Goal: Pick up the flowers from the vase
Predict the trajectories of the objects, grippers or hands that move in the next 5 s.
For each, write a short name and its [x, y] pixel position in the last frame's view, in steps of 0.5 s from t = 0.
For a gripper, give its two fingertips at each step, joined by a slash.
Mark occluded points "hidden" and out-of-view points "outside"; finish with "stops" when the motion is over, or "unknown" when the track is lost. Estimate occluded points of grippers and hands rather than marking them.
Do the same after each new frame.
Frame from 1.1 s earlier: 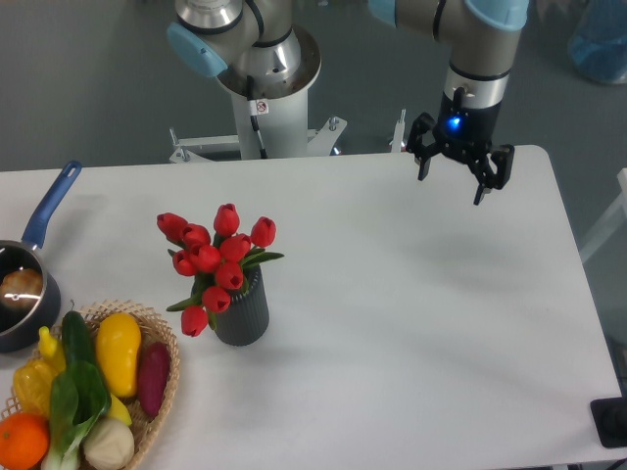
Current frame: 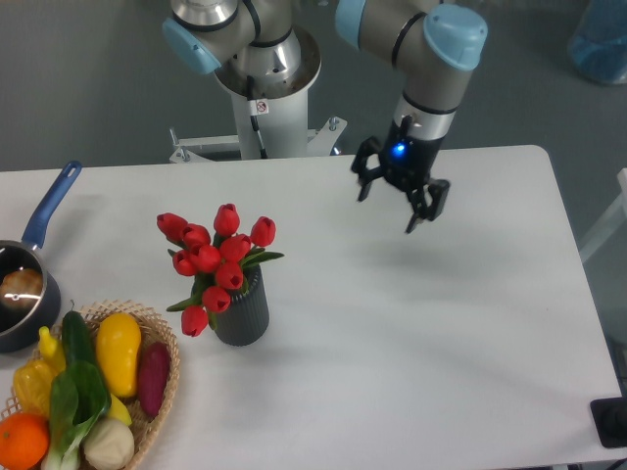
red tulip bouquet: [218, 266] [218, 266] [218, 266] [220, 272] [222, 277] [220, 270] [212, 246] [227, 221] [283, 179] [348, 161] [412, 191]
gripper: [407, 229]/[363, 200] [343, 264]/[301, 228] [292, 284]/[253, 241] [251, 295]/[216, 247] [233, 276]/[232, 276] [231, 268]/[231, 268] [222, 244]/[222, 244] [230, 219]/[230, 219] [279, 183]/[279, 183] [337, 161]/[337, 161] [406, 198]/[406, 198]

